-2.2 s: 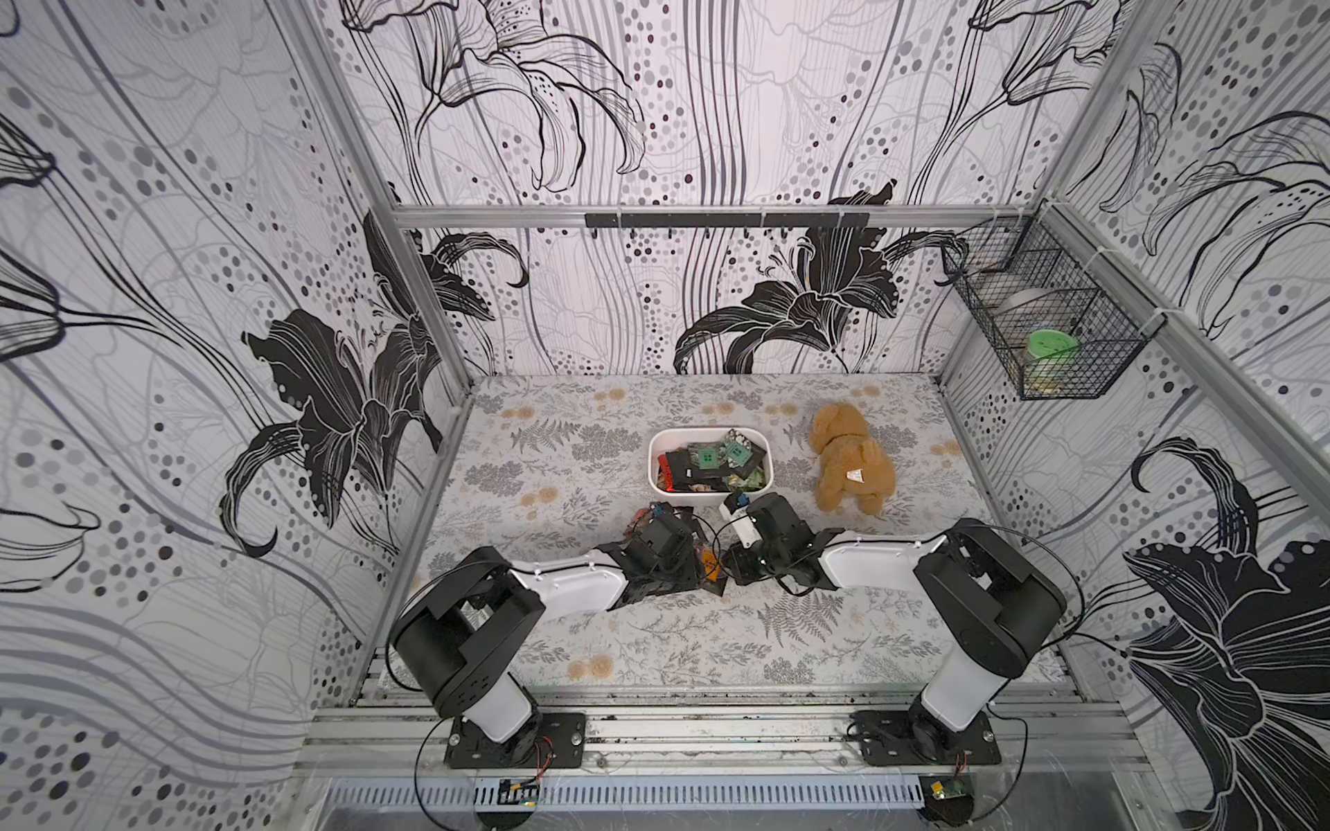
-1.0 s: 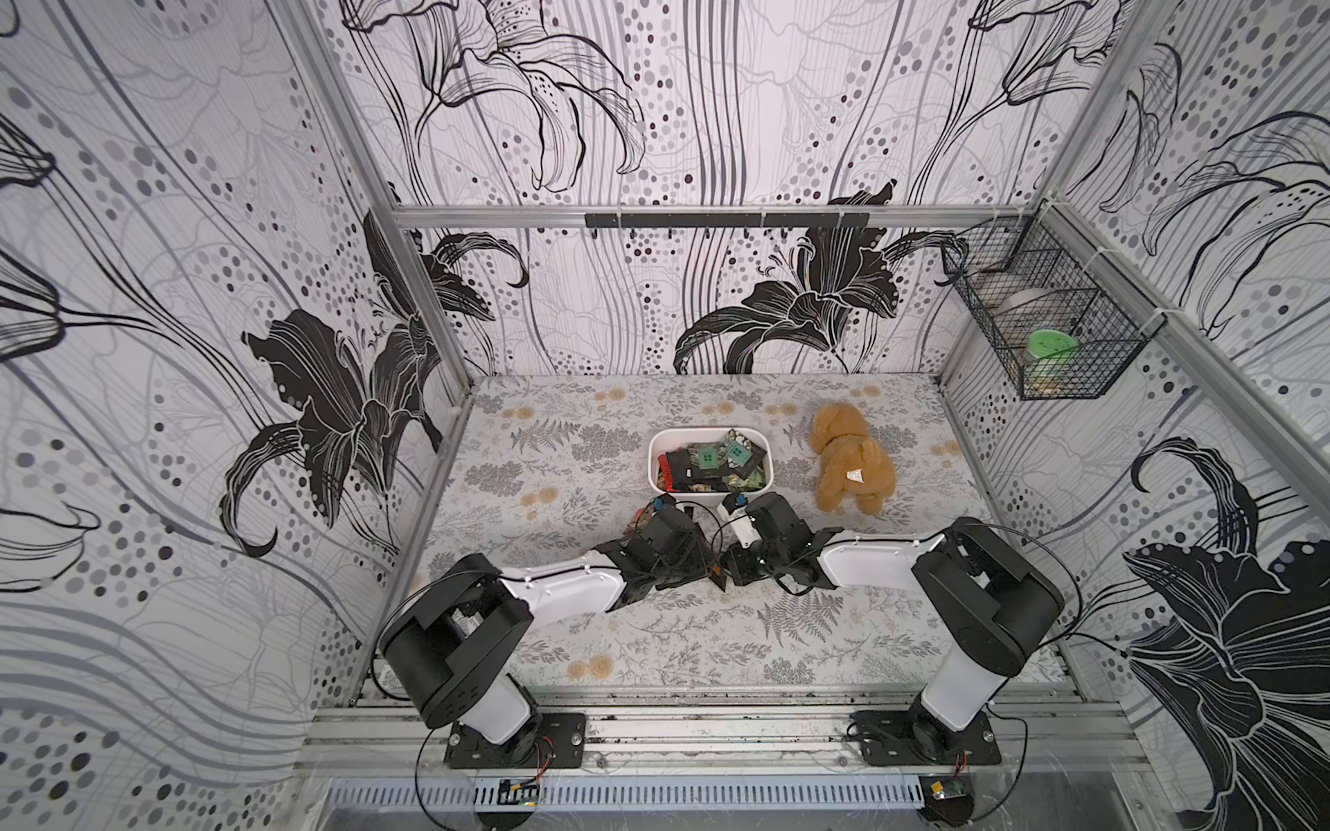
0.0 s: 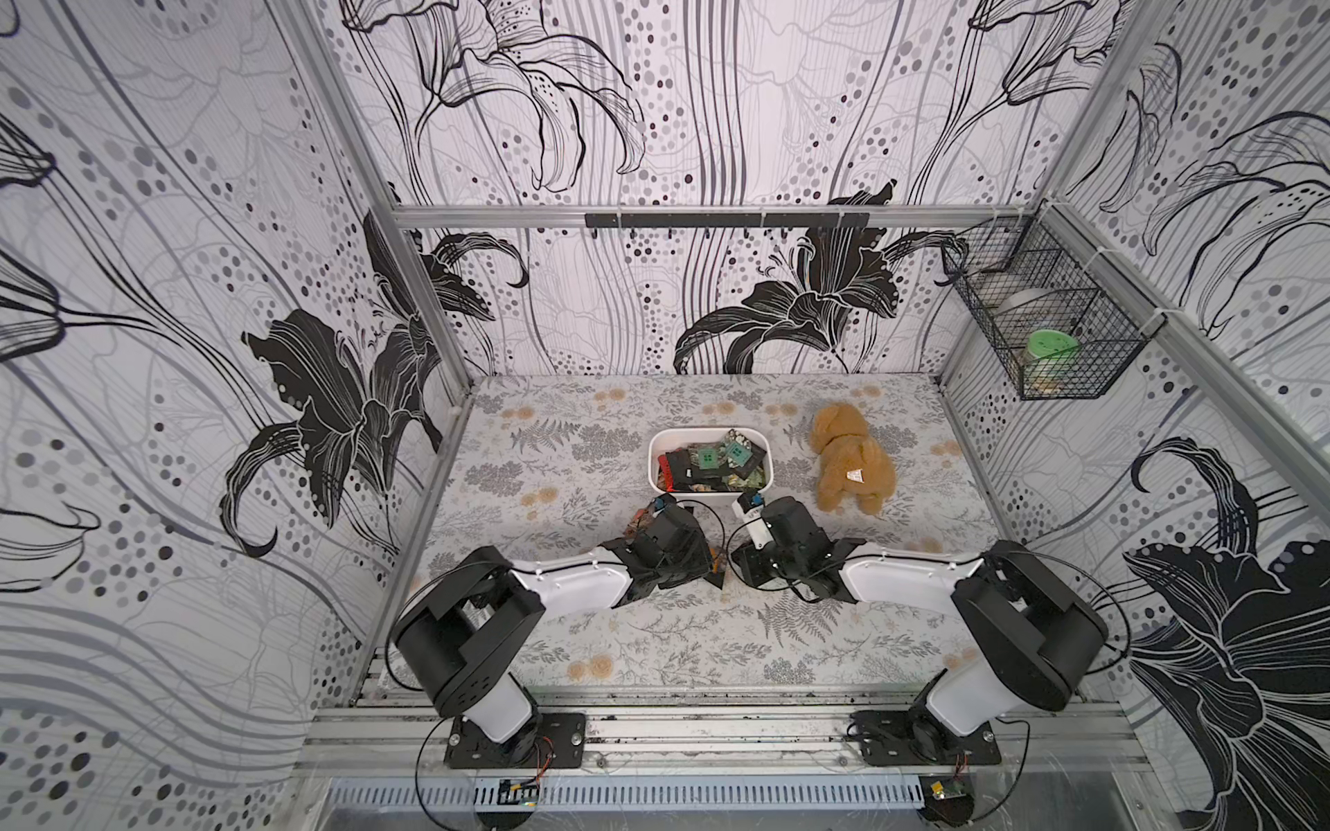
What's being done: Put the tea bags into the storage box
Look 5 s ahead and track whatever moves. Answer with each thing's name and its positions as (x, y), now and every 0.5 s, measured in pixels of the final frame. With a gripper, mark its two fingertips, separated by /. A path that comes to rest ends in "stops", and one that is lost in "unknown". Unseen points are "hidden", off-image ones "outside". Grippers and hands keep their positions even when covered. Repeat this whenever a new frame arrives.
orange-label tea bag: (709, 563) (705, 497) (734, 465) stops
robot's left gripper: (706, 559)/(708, 558) (700, 487)/(702, 487) (717, 444)/(721, 443) (656, 456)/(684, 446) (646, 557)/(669, 549) (662, 554)/(680, 546) (664, 557)/(680, 549) (673, 560)/(686, 553) (681, 554)/(688, 550) (684, 555)/(685, 554) (677, 540)/(678, 539)
robot's right gripper: (732, 557)/(736, 556) (777, 527)/(794, 525) (770, 531)/(795, 528) (742, 539)/(763, 532) (697, 556)/(710, 548) (698, 558)/(708, 553) (704, 552)/(713, 549) (702, 550)/(709, 547) (702, 550)/(709, 547) (711, 553)/(719, 550) (750, 531)/(764, 527)

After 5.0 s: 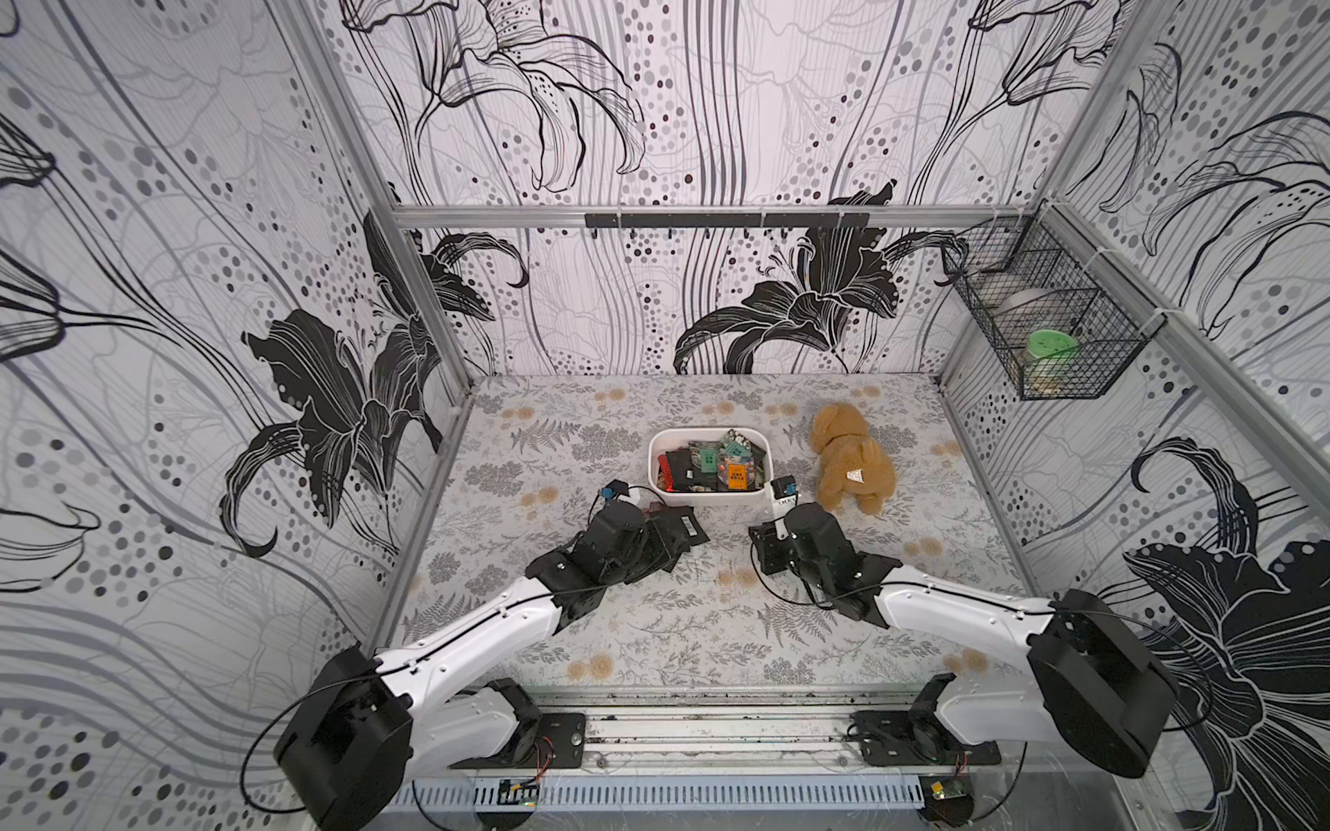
black tea bag: (682, 530) (709, 470) (724, 467) stops
pink-label tea bag: hidden (669, 519) (669, 519) (669, 519) (669, 519) (669, 519) (669, 519) (669, 519) (669, 519) (665, 522) (669, 492)
robot's left gripper: (677, 540)/(678, 539) (703, 464)/(704, 464) (698, 459)/(709, 456) (650, 484)/(672, 477) (638, 531)/(656, 519) (653, 530)/(665, 515) (658, 532)/(667, 517) (662, 521)/(670, 509) (662, 519)/(666, 513) (658, 527)/(658, 527) (645, 496)/(645, 496)

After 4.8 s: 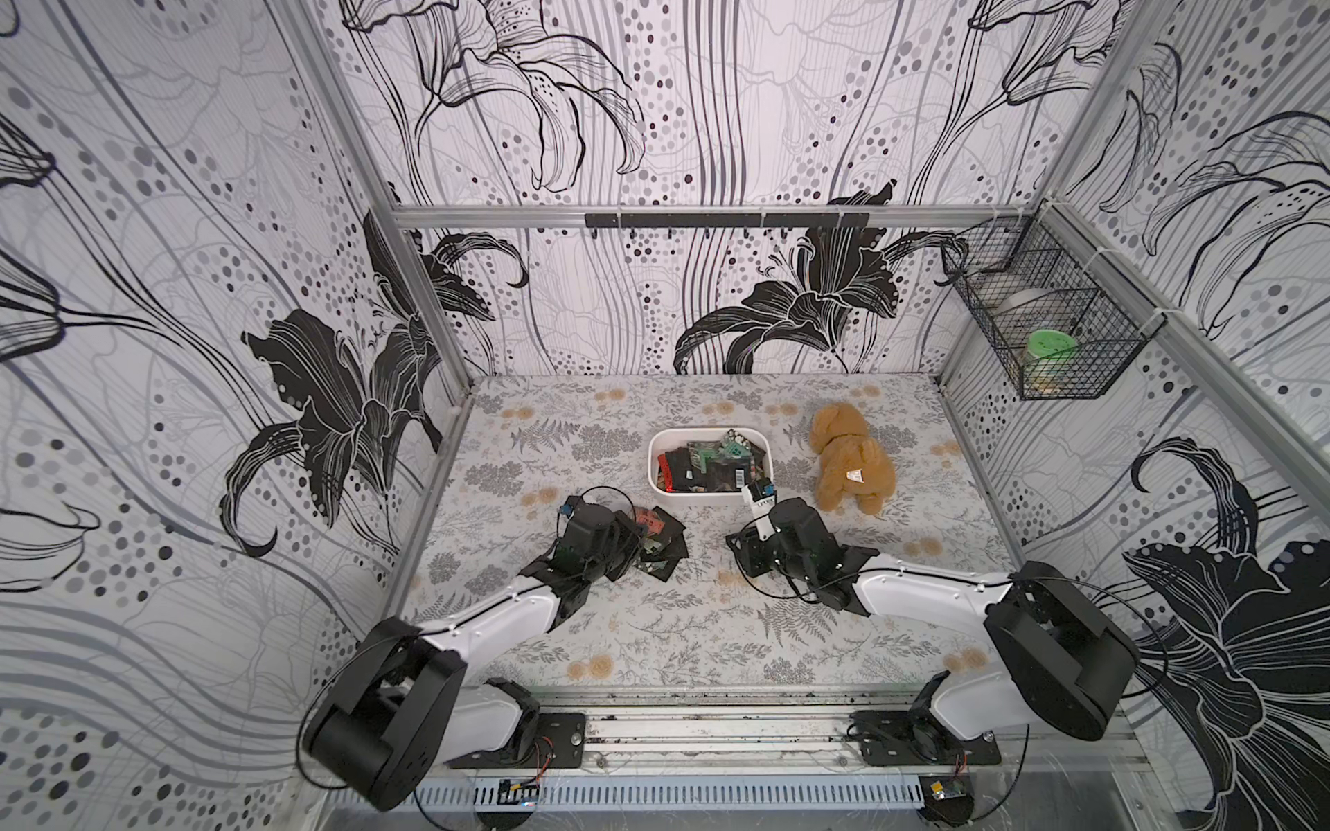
pink-label tea bag: (659, 526) (684, 443) (706, 459) stops
robot's left gripper: (644, 529)/(644, 529) (676, 446)/(676, 446) (698, 461)/(701, 460) (651, 454)/(674, 442) (591, 542)/(619, 523) (613, 539)/(631, 526) (625, 536)/(640, 524) (636, 533)/(647, 523) (647, 532)/(655, 524) stops
robot's right gripper: (727, 540)/(743, 534) (740, 534)/(757, 529) (751, 530)/(770, 525) (740, 537)/(758, 531) (676, 518)/(690, 511) (665, 516)/(674, 512) (669, 525)/(676, 521) (669, 524)/(675, 521) (669, 524)/(675, 521) (669, 525)/(674, 522) (685, 523)/(693, 519)

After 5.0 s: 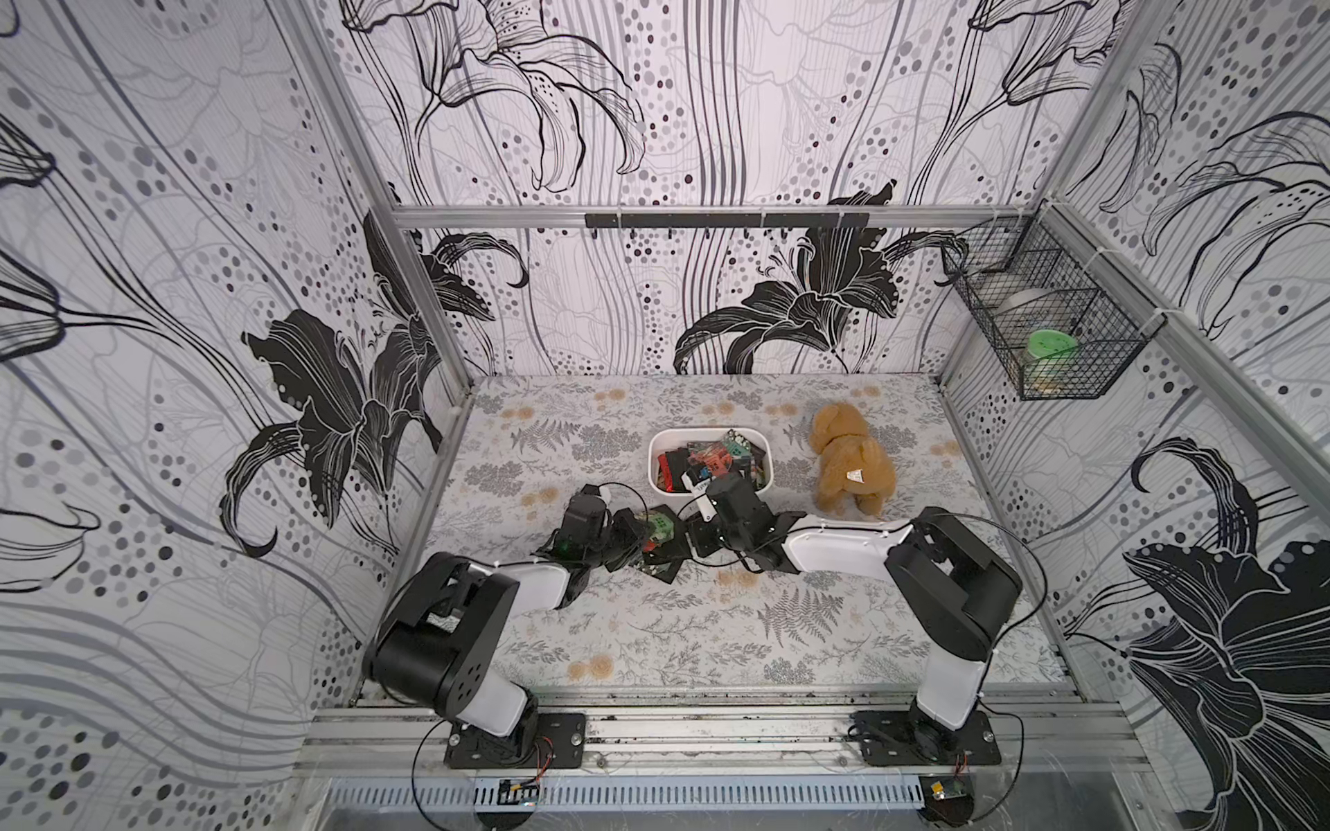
green-label tea bag: (659, 528) (660, 478) (707, 454) stops
red-label tea bag: (648, 534) (648, 534) (648, 534) (648, 534) (648, 534) (649, 534) (651, 531) (652, 530) (652, 527) (644, 512) (641, 479)
robot's left gripper: (653, 527)/(653, 527) (637, 491)/(637, 491) (707, 444)/(707, 444) (676, 454)/(693, 448) (602, 517)/(629, 502) (612, 547)/(634, 529) (626, 541)/(640, 528) (639, 531)/(648, 521) (648, 525)/(651, 521) (641, 513)/(642, 512) (626, 475)/(627, 474)
robot's right gripper: (685, 523)/(693, 519) (718, 499)/(728, 496) (740, 491)/(758, 489) (727, 494)/(746, 489) (674, 509)/(689, 502) (668, 528)/(679, 523) (669, 529)/(678, 524) (669, 528)/(677, 524) (668, 529)/(677, 524) (683, 526)/(699, 518) (724, 494)/(752, 488)

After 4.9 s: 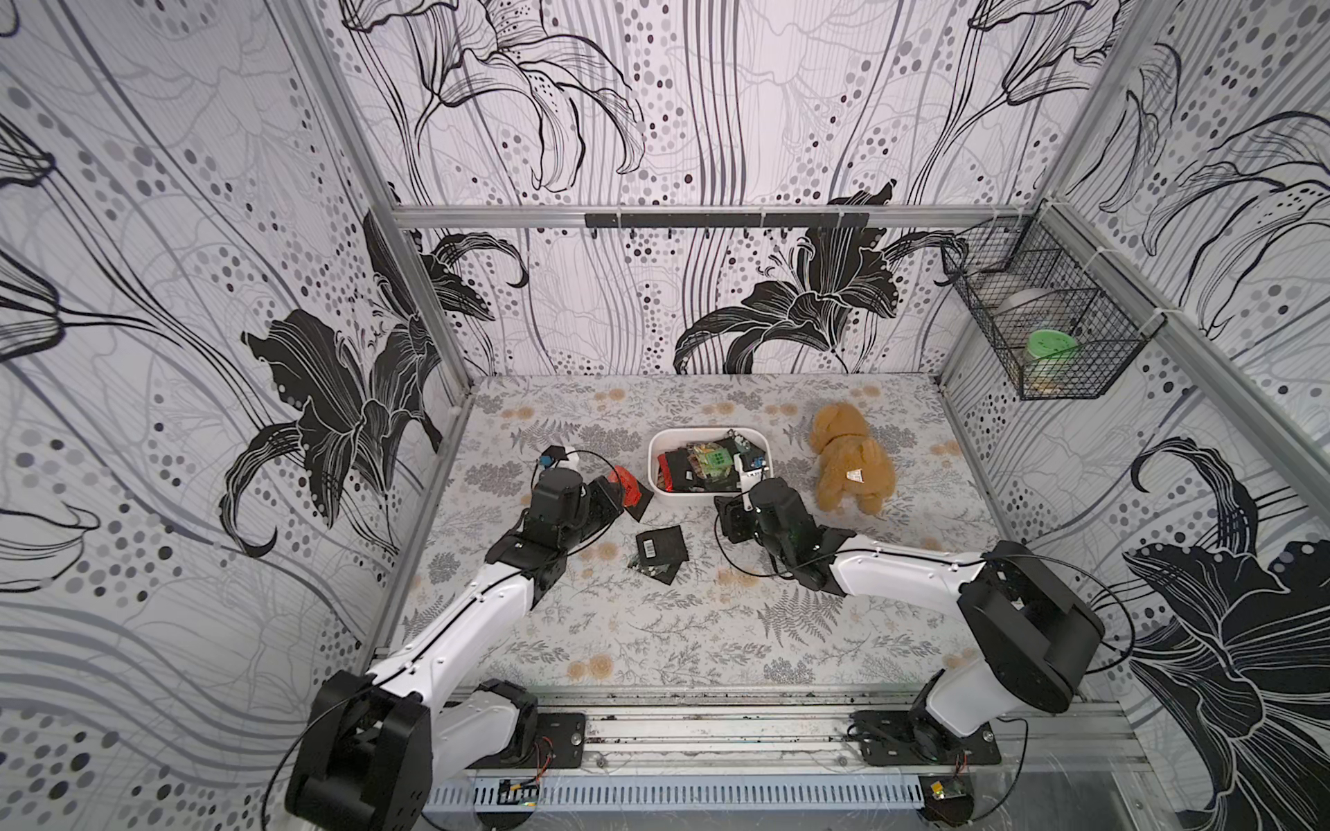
red-label tea bag: (628, 490) (692, 434) (719, 438) (725, 449) stops
robot's left gripper: (622, 490)/(623, 490) (686, 431)/(687, 431) (714, 432)/(715, 431) (688, 441)/(705, 434) (634, 437)/(665, 423) (606, 511)/(636, 495) (616, 553)/(638, 537) (629, 549)/(648, 535) (634, 547)/(651, 534) (642, 542)/(655, 530) (654, 532)/(661, 523)
robot's right gripper: (716, 499)/(744, 492) (743, 488)/(772, 485) (750, 487)/(780, 484) (747, 488)/(777, 485) (729, 494)/(756, 488) (690, 502)/(712, 493) (674, 524)/(685, 518) stops

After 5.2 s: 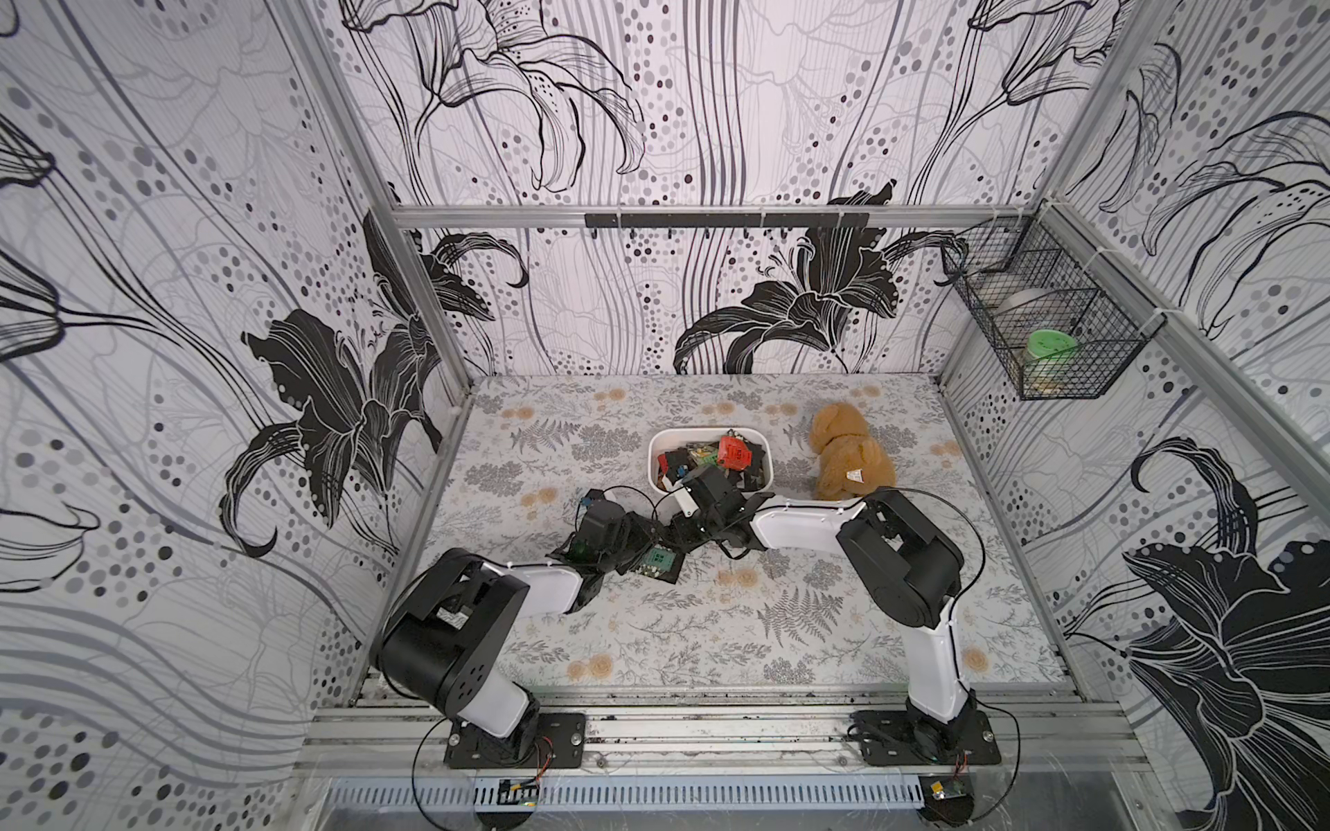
black tea bag: (652, 532) (659, 526) (686, 491) (712, 456) (721, 458) (727, 469) stops
robot's left gripper: (655, 532)/(661, 525) (657, 538)/(657, 538) (646, 486)/(646, 486) (712, 434)/(712, 434) (706, 441)/(712, 439) (635, 445)/(661, 433) (607, 553)/(632, 538) (616, 568)/(638, 552) (634, 564)/(652, 550) (651, 558)/(663, 545) (633, 569)/(649, 555)
robot's right gripper: (672, 528)/(680, 524) (681, 533)/(689, 529) (732, 499)/(743, 497) (770, 486)/(786, 487) (764, 486)/(780, 486) (729, 494)/(744, 491) (669, 525)/(676, 519) (679, 543)/(685, 539) stops

